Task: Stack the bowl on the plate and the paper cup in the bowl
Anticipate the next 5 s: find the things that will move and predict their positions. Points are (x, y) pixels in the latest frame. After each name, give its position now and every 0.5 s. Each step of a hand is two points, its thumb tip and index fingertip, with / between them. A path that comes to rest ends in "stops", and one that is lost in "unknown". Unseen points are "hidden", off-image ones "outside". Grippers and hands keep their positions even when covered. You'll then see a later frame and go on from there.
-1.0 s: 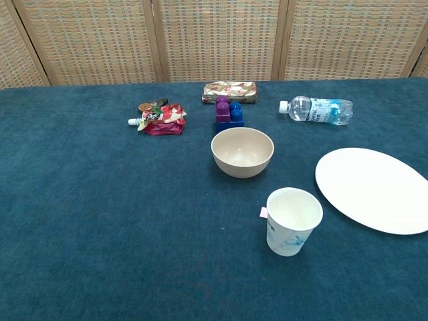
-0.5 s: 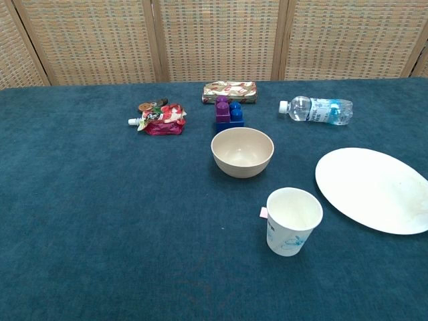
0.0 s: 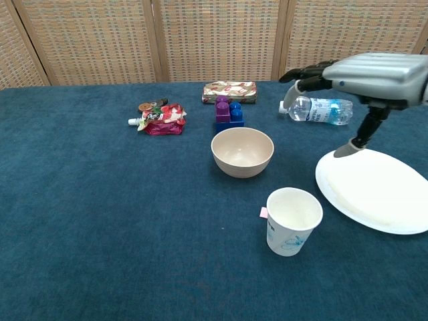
beige bowl: (242, 152) (242, 152) (238, 154) (239, 132) (327, 126) (370, 143) (373, 157) (385, 167) (392, 171) stops
silver and black robot hand: (335, 155)/(285, 107) (282, 185)/(243, 151) (261, 173)/(250, 162) (264, 139)/(258, 131) (359, 131)/(352, 122) (401, 152)/(396, 145) (404, 167)/(398, 160) (416, 186)/(405, 176) (426, 193)/(390, 154) (424, 219)/(355, 161) (366, 246)/(303, 207)

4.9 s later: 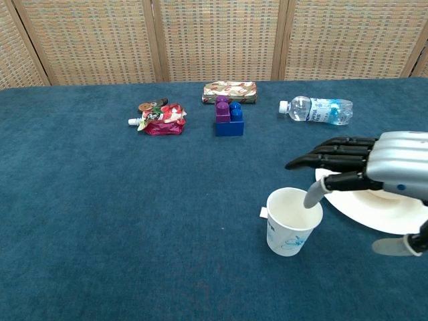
white paper cup with blue print: (294, 221) (294, 221) (294, 221) (300, 214) (356, 146) (392, 117) (388, 134) (388, 146) (388, 158) (400, 165) (398, 165)
silver and black robot hand: (373, 247)/(307, 207) (340, 241)/(288, 206) (322, 237)/(304, 227) (325, 209)/(317, 211) (376, 122)/(367, 129) (406, 85)/(399, 96) (399, 108)/(394, 118) (399, 120)/(394, 131) (407, 130)/(397, 140) (427, 142)/(417, 149) (427, 146)/(427, 151)

